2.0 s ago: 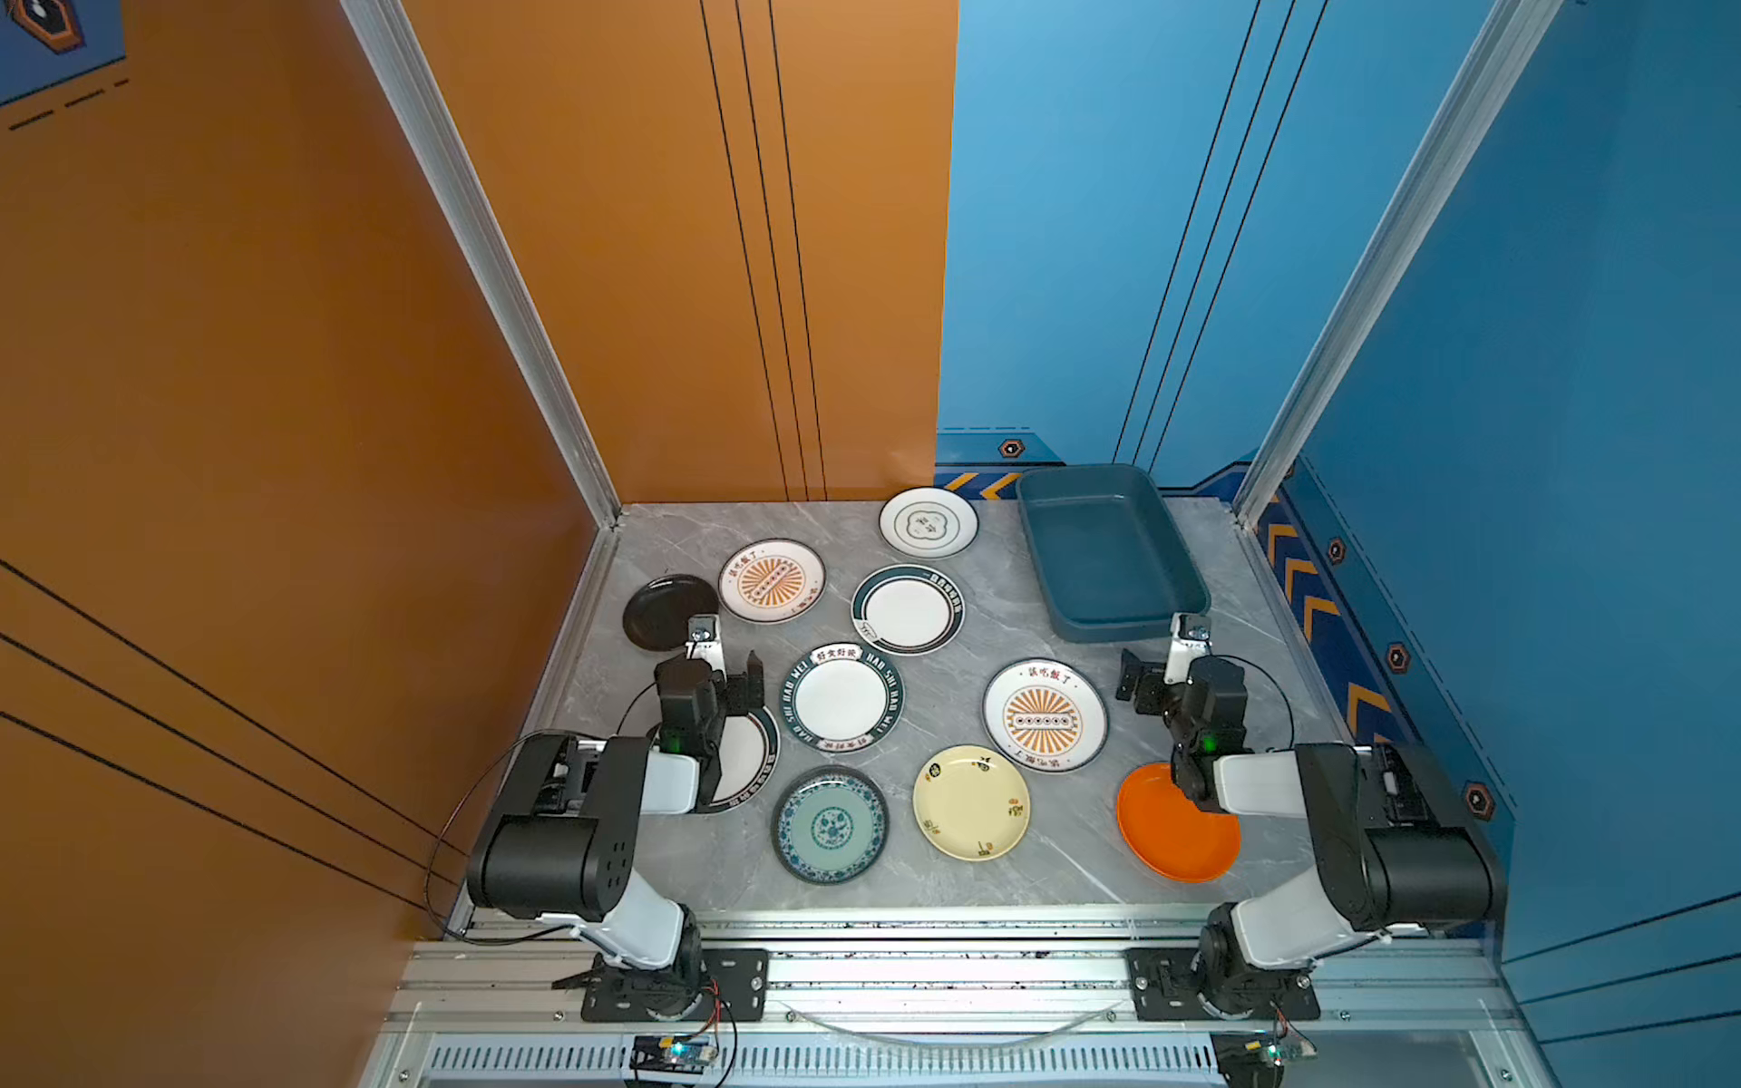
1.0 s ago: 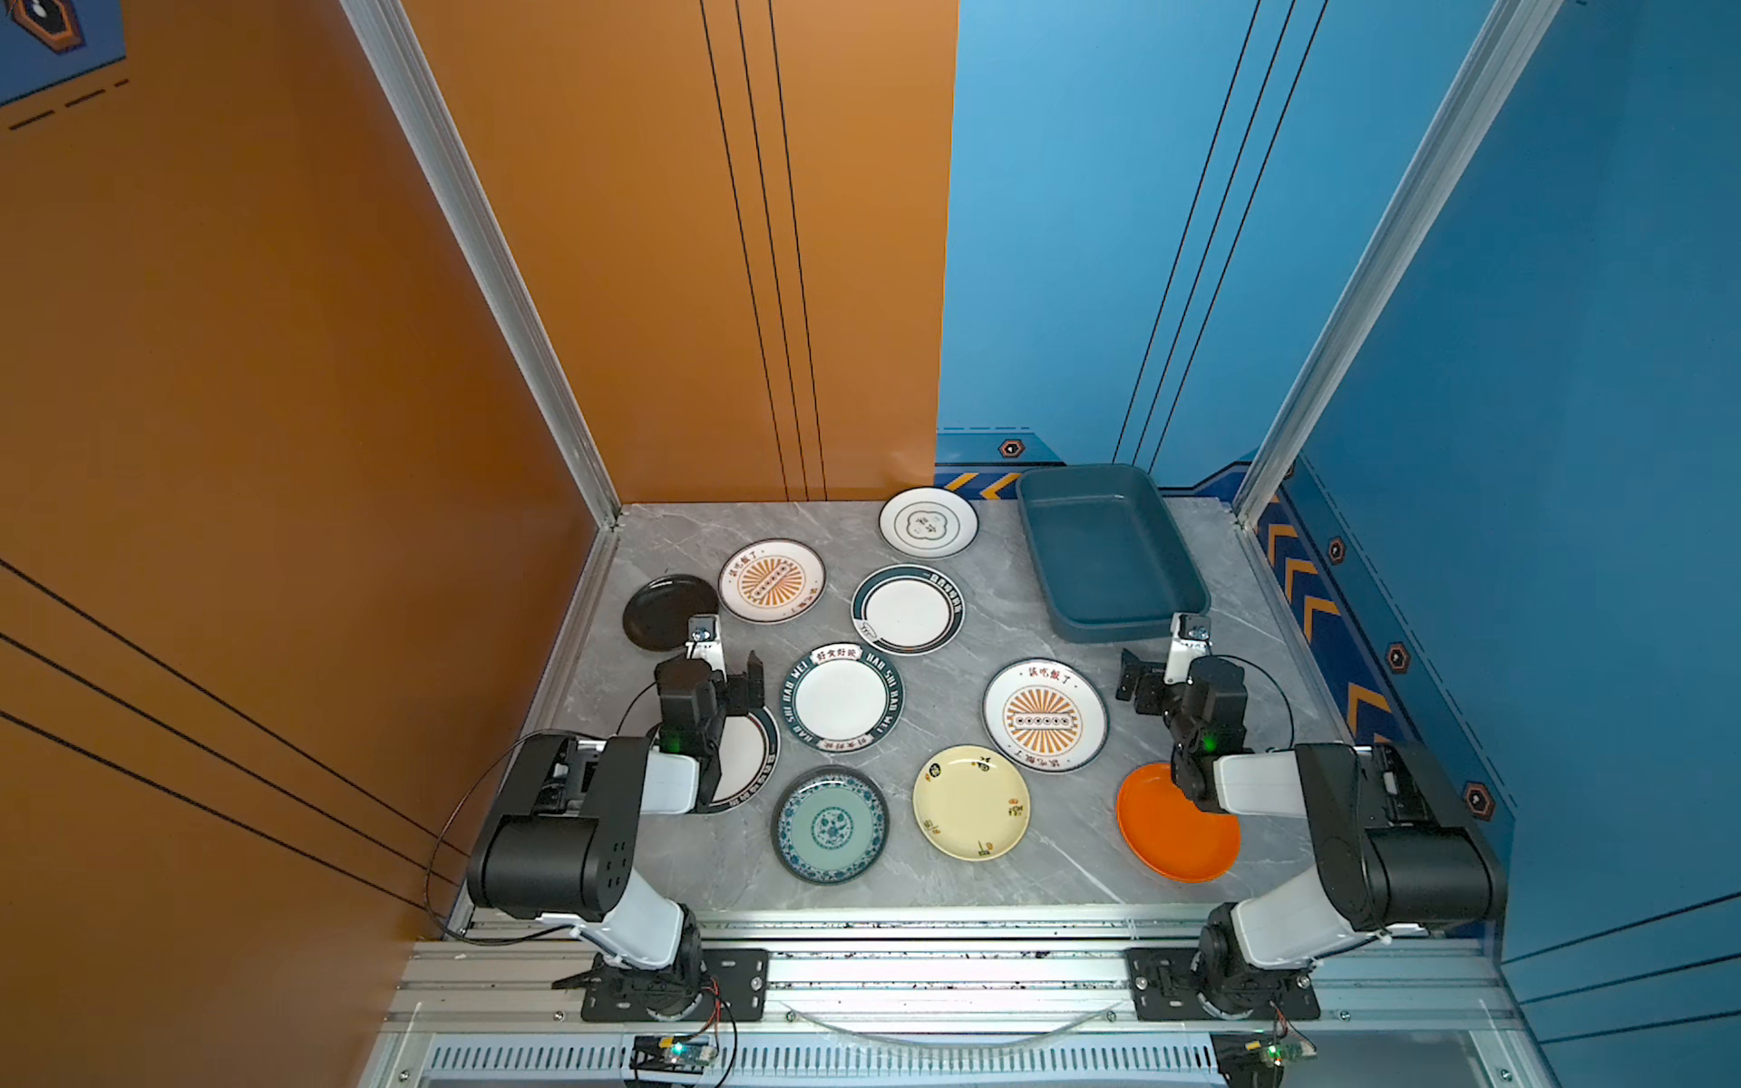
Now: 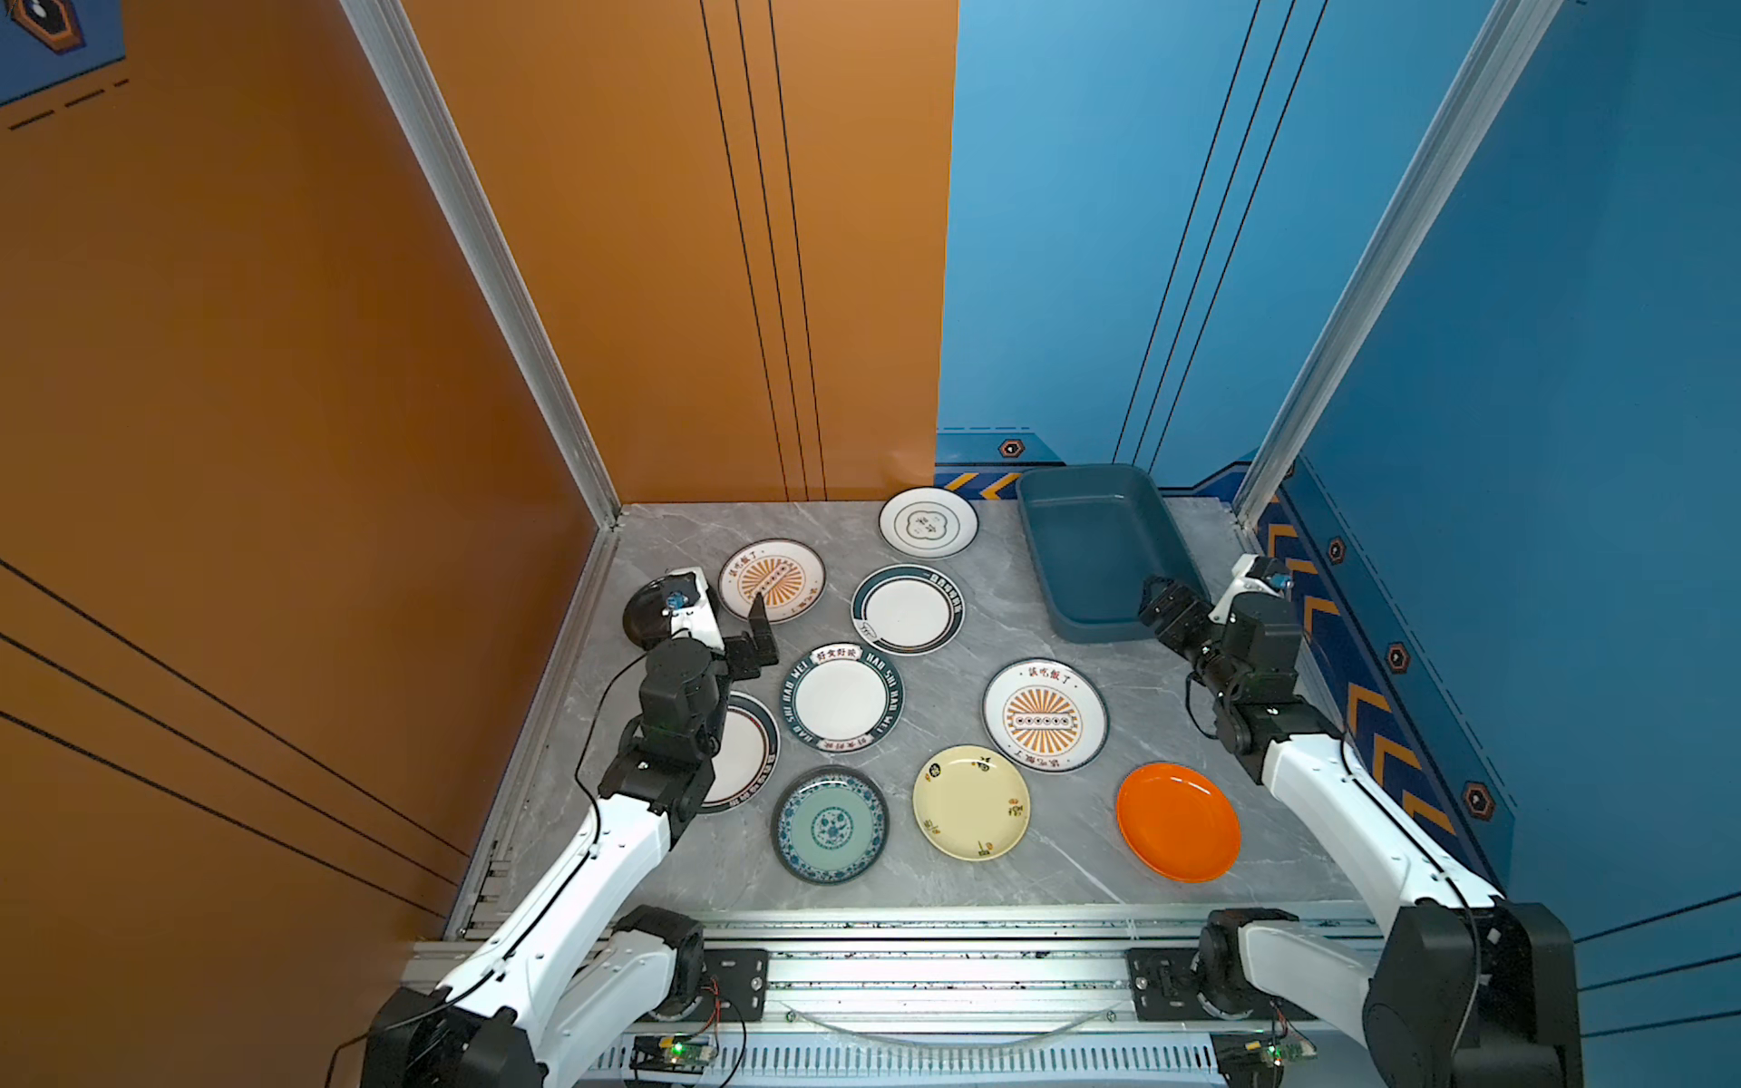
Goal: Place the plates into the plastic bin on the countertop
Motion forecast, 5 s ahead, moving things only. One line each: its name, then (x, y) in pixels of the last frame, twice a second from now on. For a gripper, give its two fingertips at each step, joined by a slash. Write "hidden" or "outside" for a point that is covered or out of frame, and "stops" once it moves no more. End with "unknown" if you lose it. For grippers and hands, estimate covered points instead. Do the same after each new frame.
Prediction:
robot's left gripper: (686, 608)/(759, 598) (735, 632)/(800, 622) (736, 638)/(801, 628) (736, 641)/(800, 631) (737, 643)/(802, 633) (739, 644)/(803, 635) (760, 646)/(820, 634) (824, 623)/(858, 602) (857, 597)/(883, 580) (875, 586)/(879, 583) (881, 580)/(883, 579)
robot's right gripper: (1144, 581)/(1189, 614) (972, 622)/(1007, 642) (938, 633)/(965, 653) (930, 619)/(955, 639) (930, 619)/(943, 630) (934, 619)/(937, 622) (948, 620)/(950, 622) (969, 591)/(971, 593) (965, 602)/(967, 604) (955, 601)/(957, 604) (941, 599)/(957, 616)

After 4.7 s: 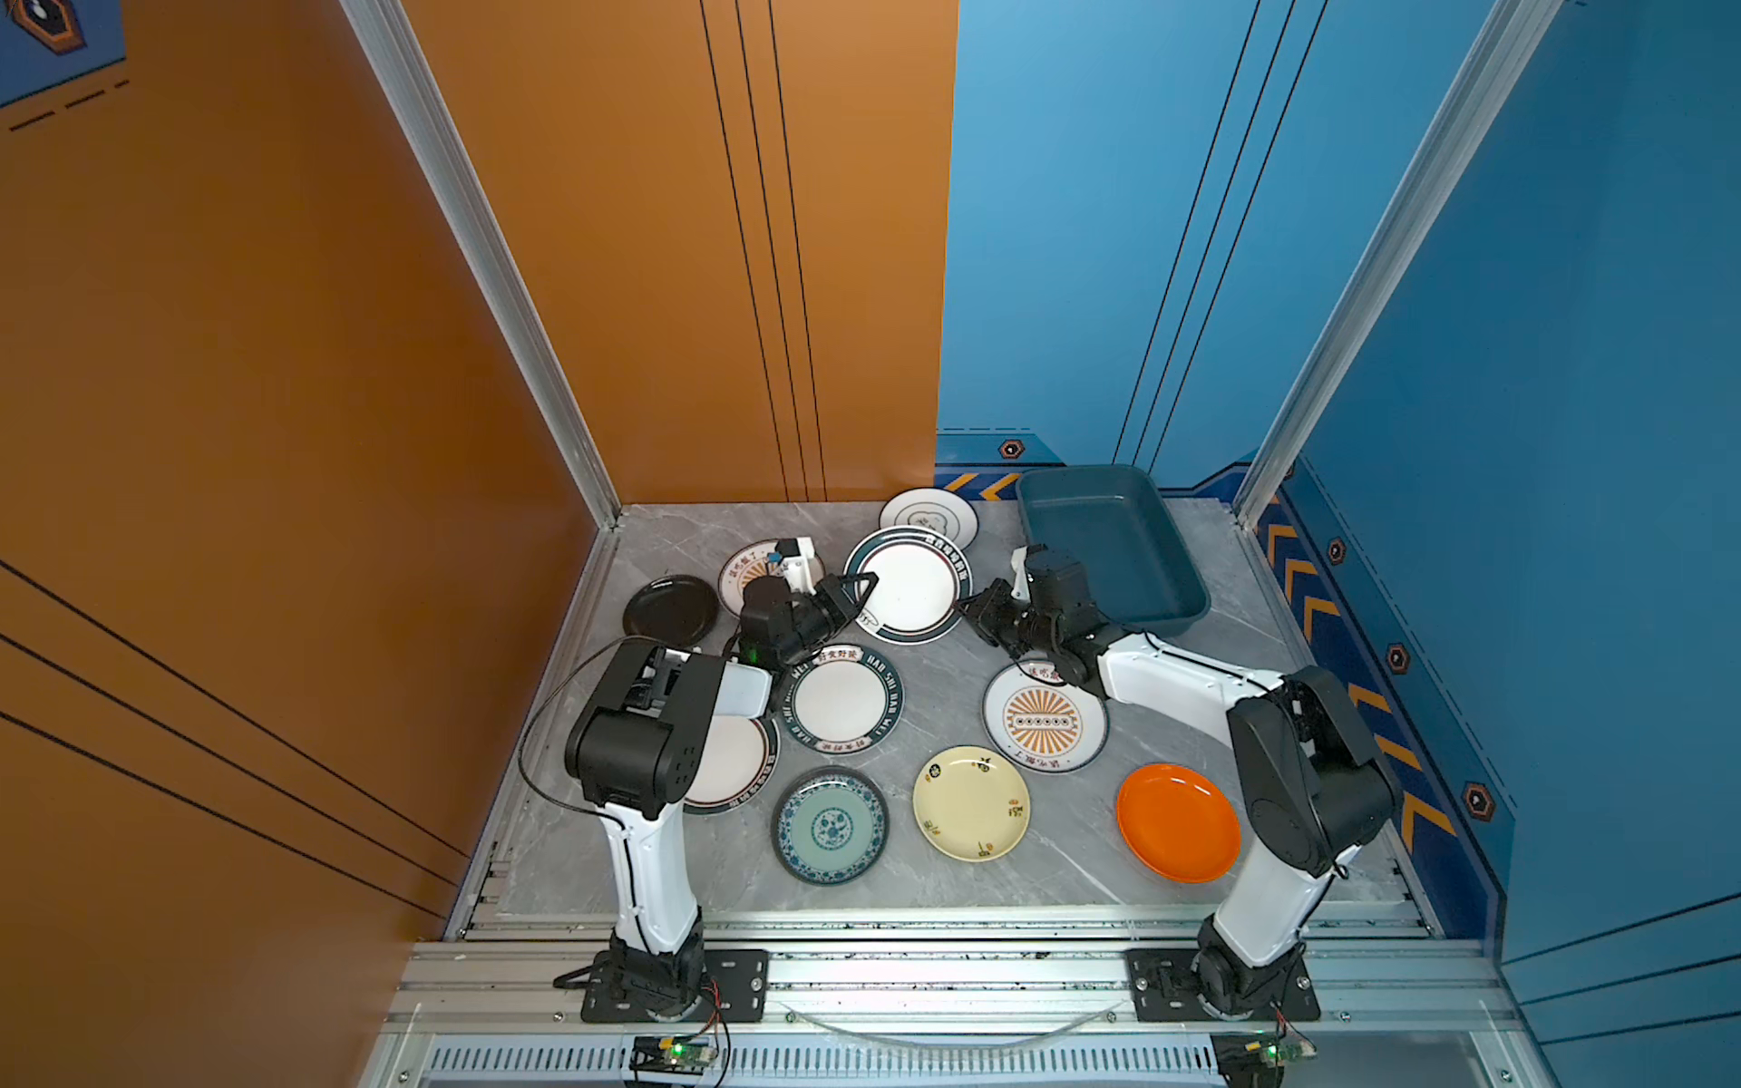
white plate with dark green rim: (906, 585) (906, 585) (924, 577) (1046, 503) (1098, 498) (1083, 529) stops
robot's left gripper: (876, 580)/(878, 577) (886, 584)/(888, 583) (878, 592)/(889, 580) (869, 591)/(903, 583) (835, 604)/(886, 605) (834, 617)/(887, 618) (842, 628)/(896, 636) (851, 642)/(905, 654) (866, 653)/(922, 675) (906, 729)/(951, 747) (911, 775)/(944, 787)
robot's right gripper: (955, 606)/(957, 608) (930, 599)/(945, 615) (930, 592)/(933, 594) (1093, 496)/(1096, 499) (1106, 520)/(1109, 523) (1094, 529)/(1098, 532) (1090, 537)/(1106, 552) (1082, 544)/(1112, 563) (1097, 517)/(1135, 530) (1126, 525)/(1169, 540) (1094, 586)/(1133, 599)

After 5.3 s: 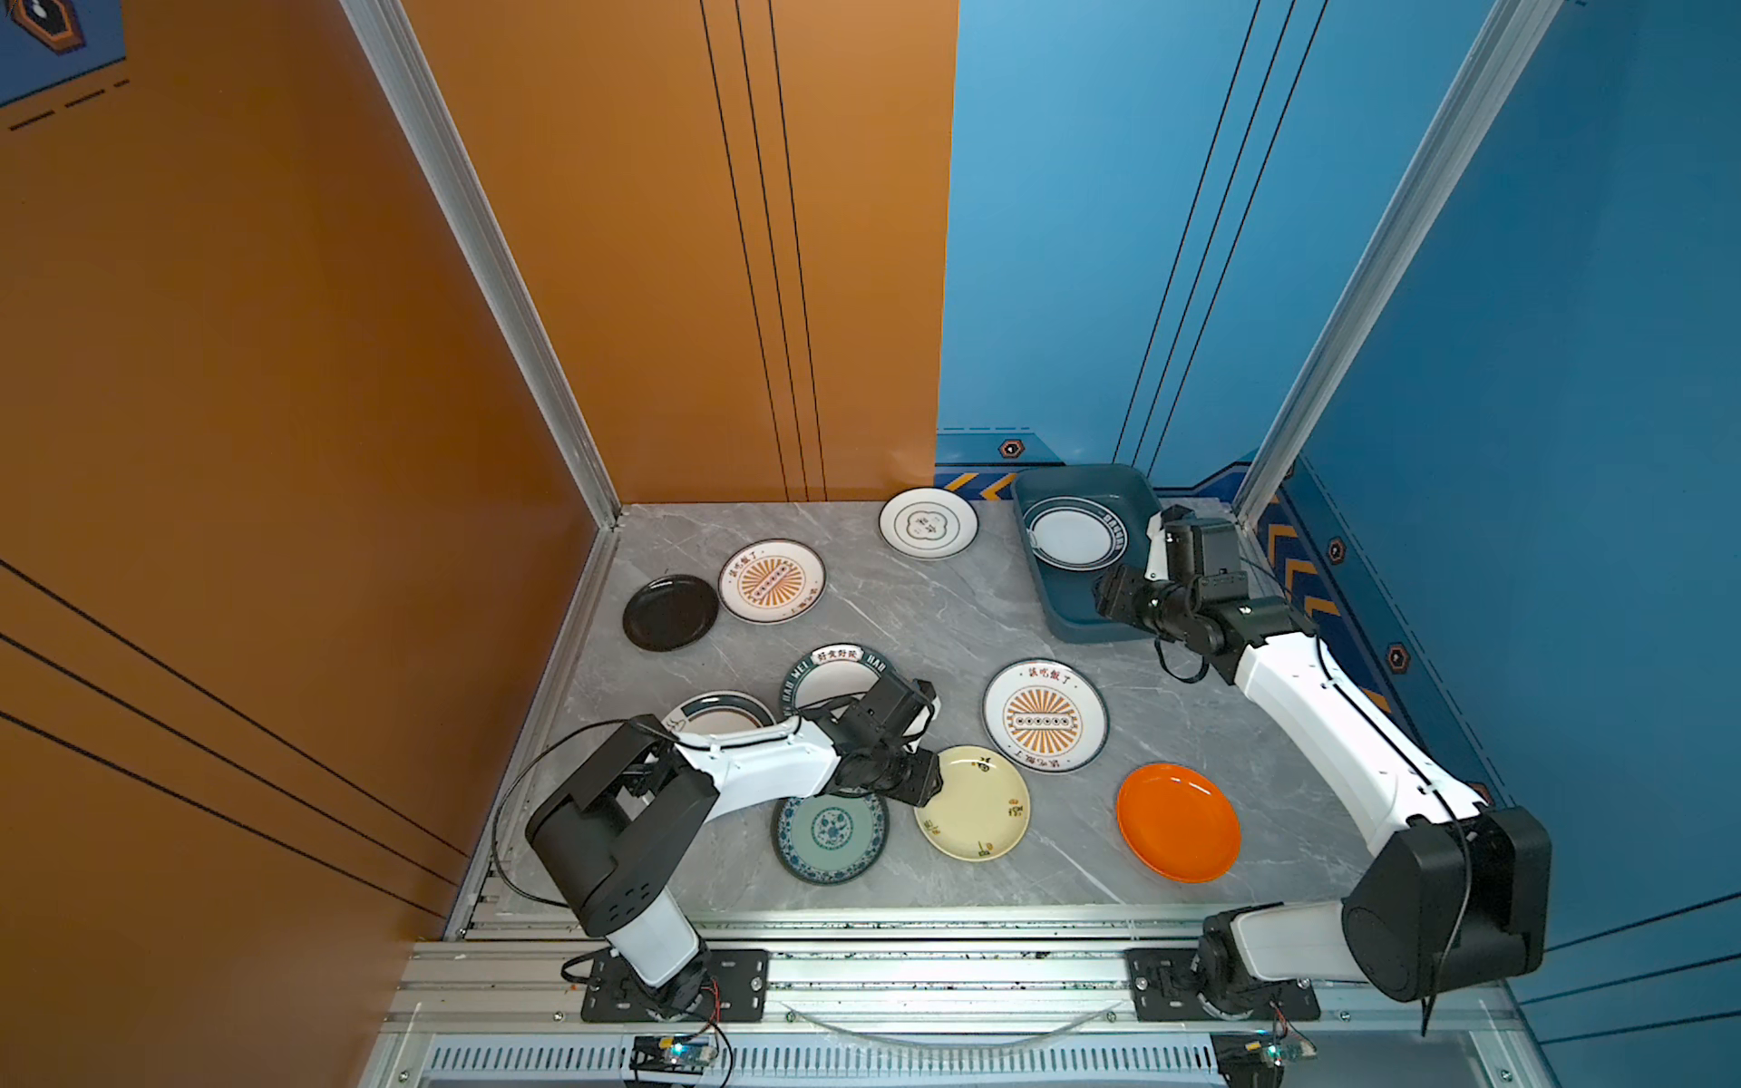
pale yellow plate: (971, 802) (974, 805) (979, 805) (943, 787) (929, 720) (931, 698) (933, 688) (931, 688) (953, 657) (1063, 578) (1129, 585)
robot's left gripper: (918, 779)/(941, 787) (927, 779)/(934, 780) (931, 776)/(935, 777) (898, 768)/(901, 769) (877, 703)/(879, 702) (883, 681)/(885, 680) (884, 672)/(887, 671) (885, 672)/(887, 672) (876, 669)/(896, 667) (856, 656)/(904, 658) (851, 670)/(901, 673)
robot's right gripper: (1093, 586)/(1132, 598) (1091, 583)/(1128, 596) (1088, 584)/(1125, 597) (1075, 592)/(1109, 607) (1021, 618)/(1044, 630) (984, 645)/(1006, 654) (966, 667)/(982, 672) (957, 684)/(963, 687) (957, 676)/(960, 678) (1114, 541)/(1119, 543) (1153, 583)/(1158, 586)

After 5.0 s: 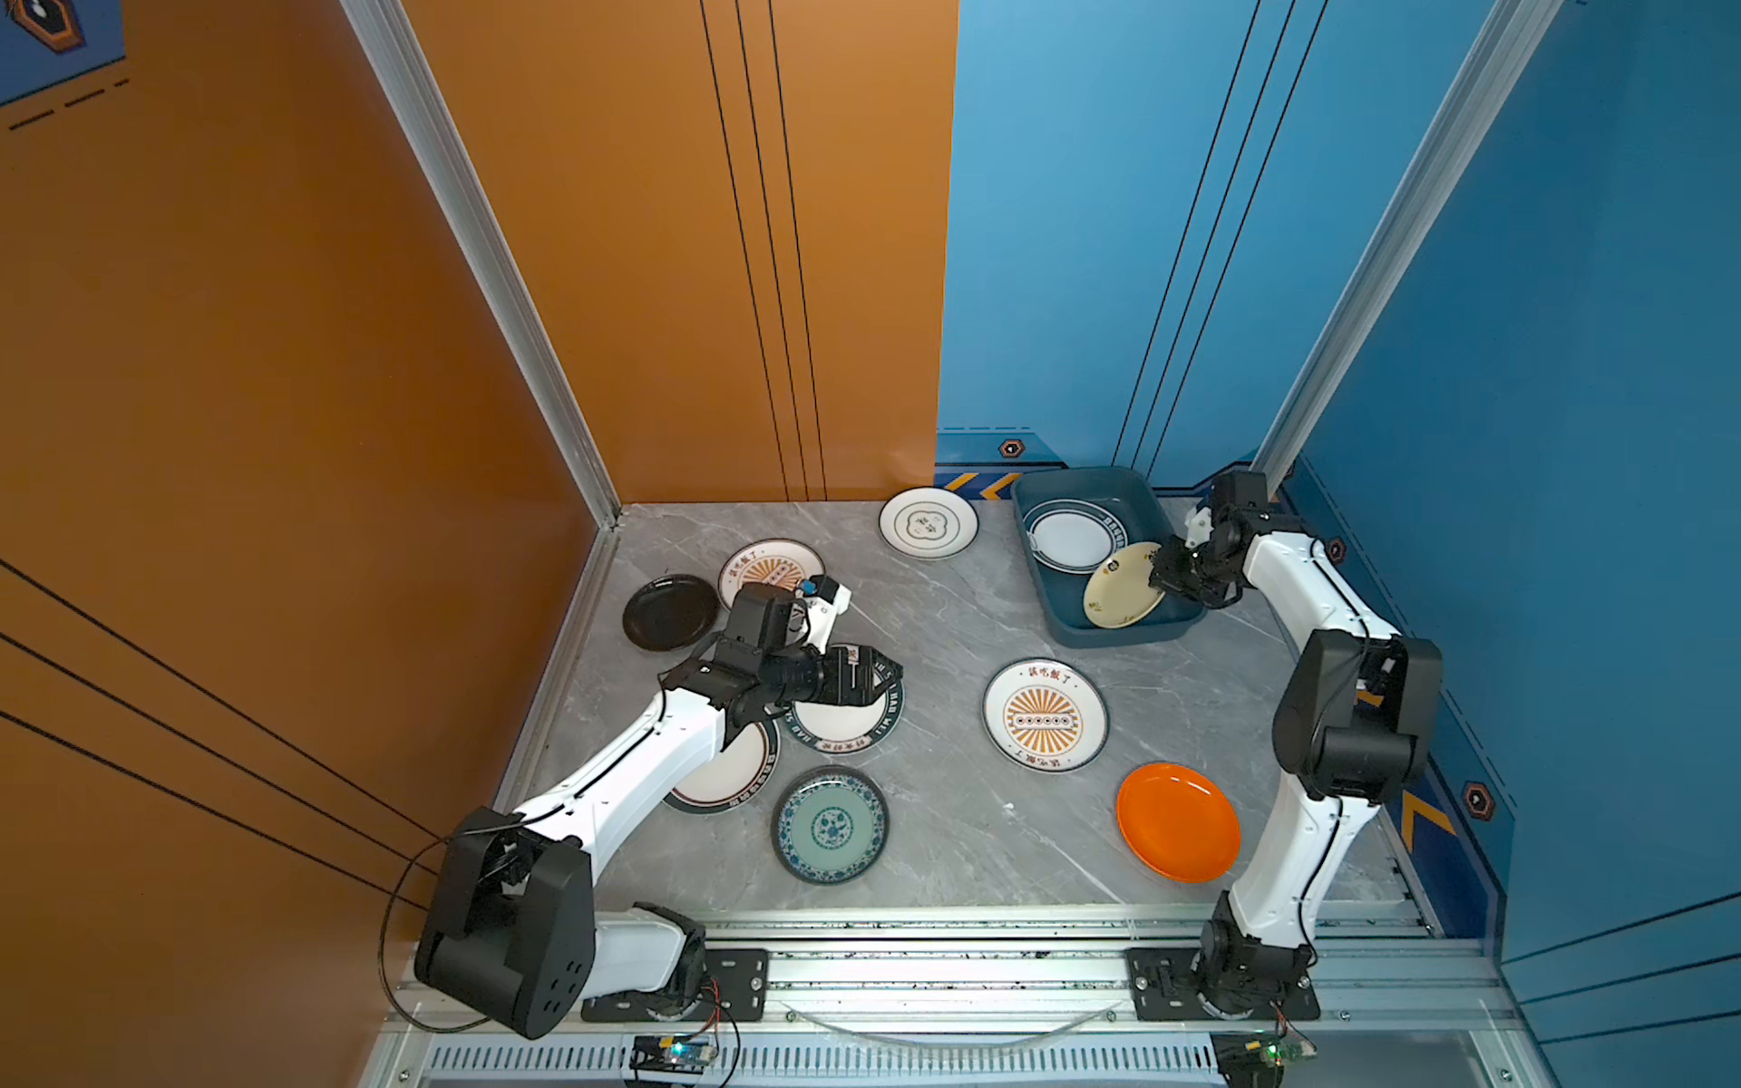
white plate with orange sunburst: (1045, 713) (1045, 713) (1045, 713) (1045, 713) (1045, 713) (1046, 713) (1053, 718) (1055, 728) (1009, 721) (979, 699) (979, 683)
robot's left gripper: (851, 670)/(901, 673) (851, 673)/(900, 676) (851, 672)/(900, 675) (870, 682)/(921, 693) (946, 682)/(996, 696) (966, 699)/(1007, 705) (996, 704)/(1009, 706) (1009, 702)/(1012, 702) (959, 687)/(961, 687) (928, 669)/(930, 669) (924, 653)/(925, 653)
robot's right gripper: (1153, 583)/(1158, 586) (1155, 594)/(1160, 597) (1163, 616)/(1184, 623) (1180, 584)/(1204, 589) (1134, 592)/(1160, 599) (1123, 619)/(1147, 627) (1121, 620)/(1144, 629) (1117, 627)/(1140, 635) (1086, 631)/(1121, 645) (1029, 671)/(1063, 685) (1025, 666)/(1056, 679)

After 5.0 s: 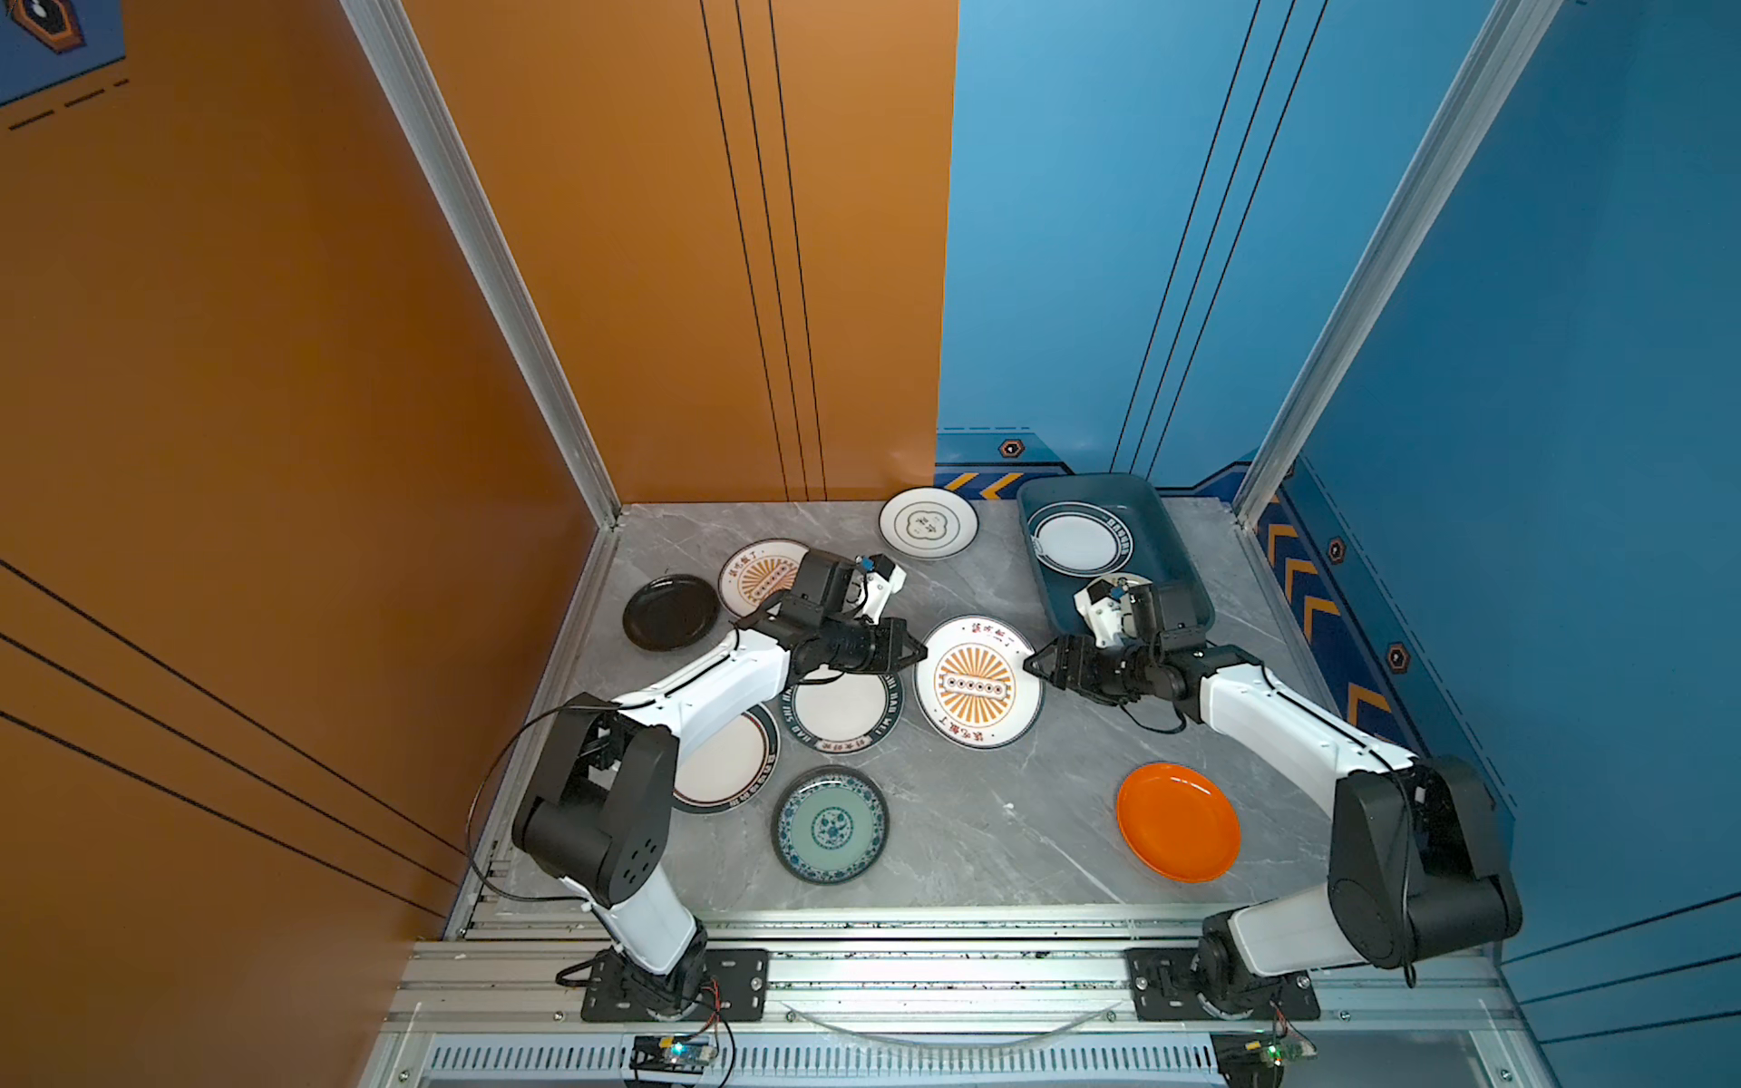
white plate with orange sunburst: (979, 683) (981, 681) (976, 675) (979, 656) (1099, 528) (1107, 522) (1090, 536) stops
robot's left gripper: (924, 653)/(925, 653) (925, 652)/(927, 652) (913, 650)/(915, 649) (902, 650)/(943, 648) (891, 639)/(939, 642) (889, 645)/(937, 648) (884, 648)/(934, 652) (882, 649)/(932, 654) (883, 652)/(933, 657) (888, 660)/(939, 669) (977, 700)/(1028, 721)
robot's right gripper: (1025, 666)/(1056, 679) (1009, 672)/(1026, 681) (1006, 663)/(1007, 664) (1017, 645)/(1018, 646) (1135, 531)/(1136, 533) (1140, 525)/(1142, 528) (1120, 533)/(1122, 535) (1113, 547)/(1123, 557) (1102, 537)/(1124, 551) (1109, 539)/(1135, 551) (1131, 528)/(1158, 541)

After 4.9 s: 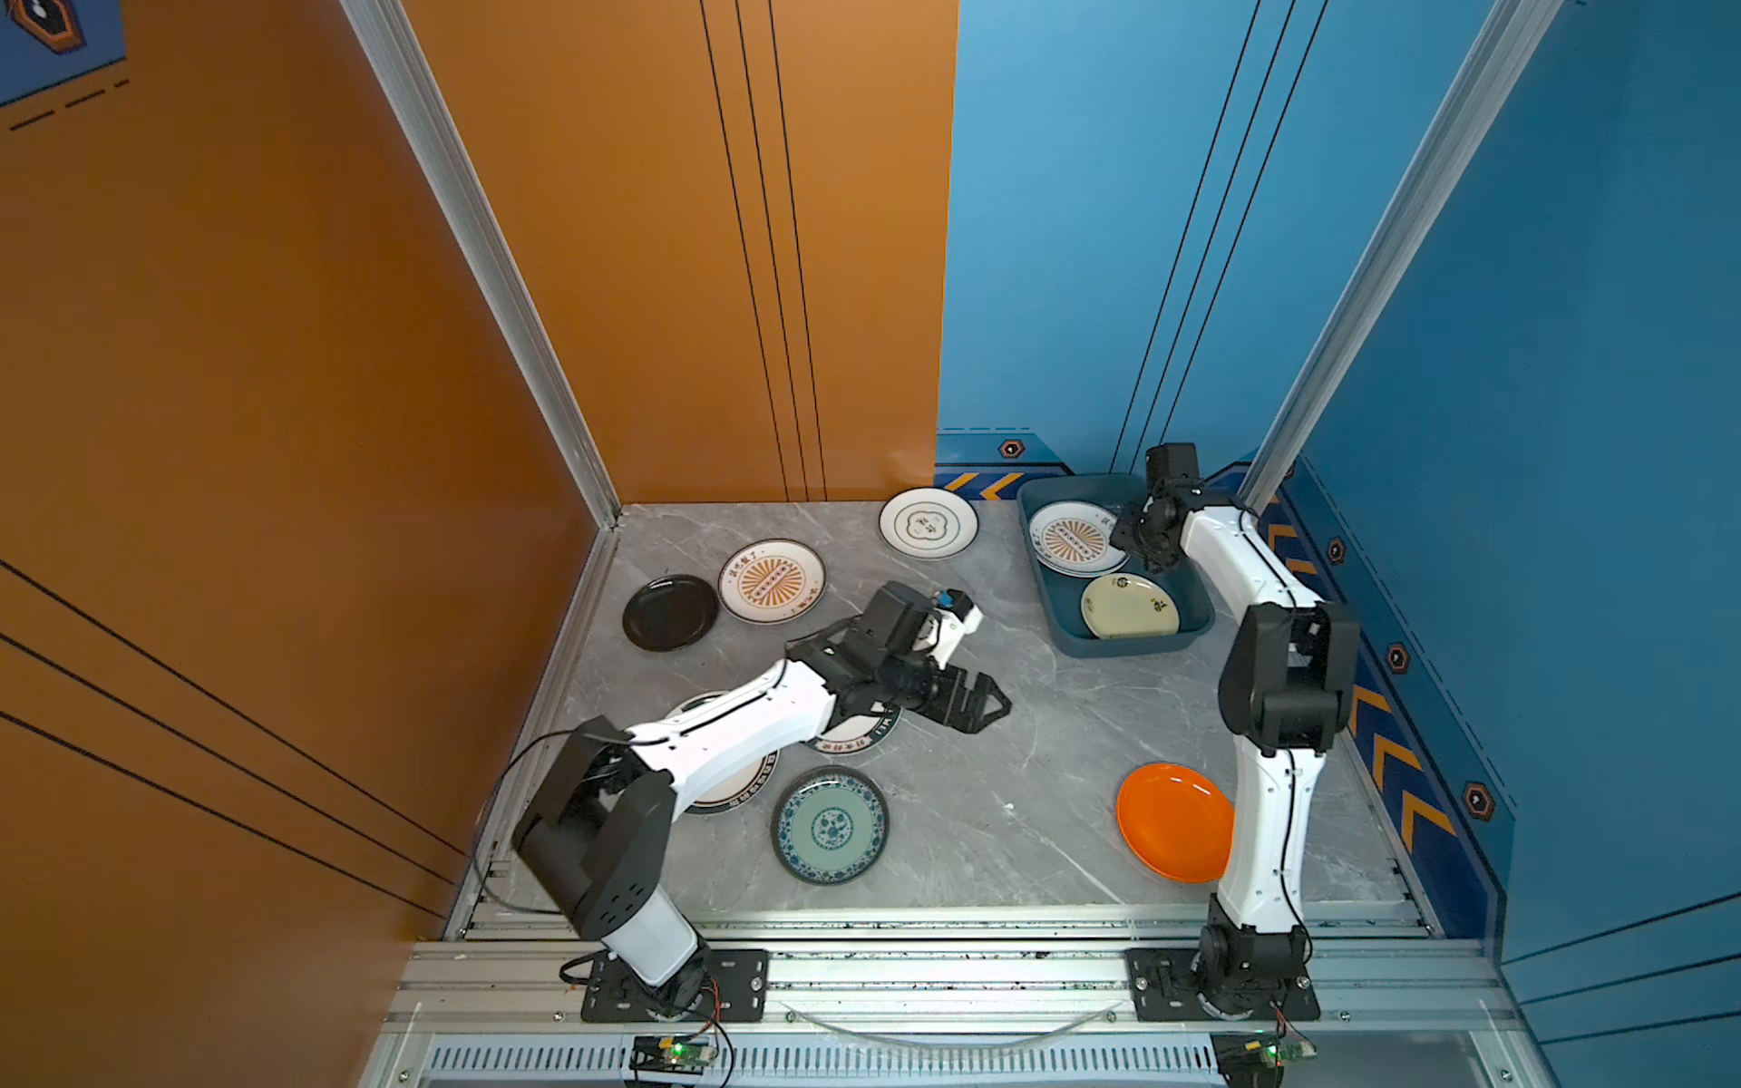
orange plate: (1178, 821) (1178, 821) (1178, 821) (1178, 821) (1182, 831) (1175, 833) (1053, 741) (992, 672) (987, 663) stops
robot's left gripper: (957, 688)/(1008, 708) (1067, 742)/(1114, 761) (1113, 794)/(1146, 807) (1124, 798)/(1148, 807) (1129, 802)/(1140, 806) (1127, 800)/(1130, 801) (1001, 719)/(1003, 719) (938, 652)/(940, 652) (936, 653)/(938, 653) (937, 651)/(939, 651) (917, 641)/(950, 642)
robot's right gripper: (1121, 537)/(1147, 549) (1218, 545)/(1248, 564) (1208, 578)/(1237, 596) (1209, 577)/(1237, 595) (1208, 579)/(1236, 597) (1201, 589)/(1229, 606) (1134, 601)/(1165, 615) (1048, 632)/(1081, 643) (1020, 637)/(1048, 644) (1004, 655)/(1013, 658) (1009, 647)/(1013, 648)

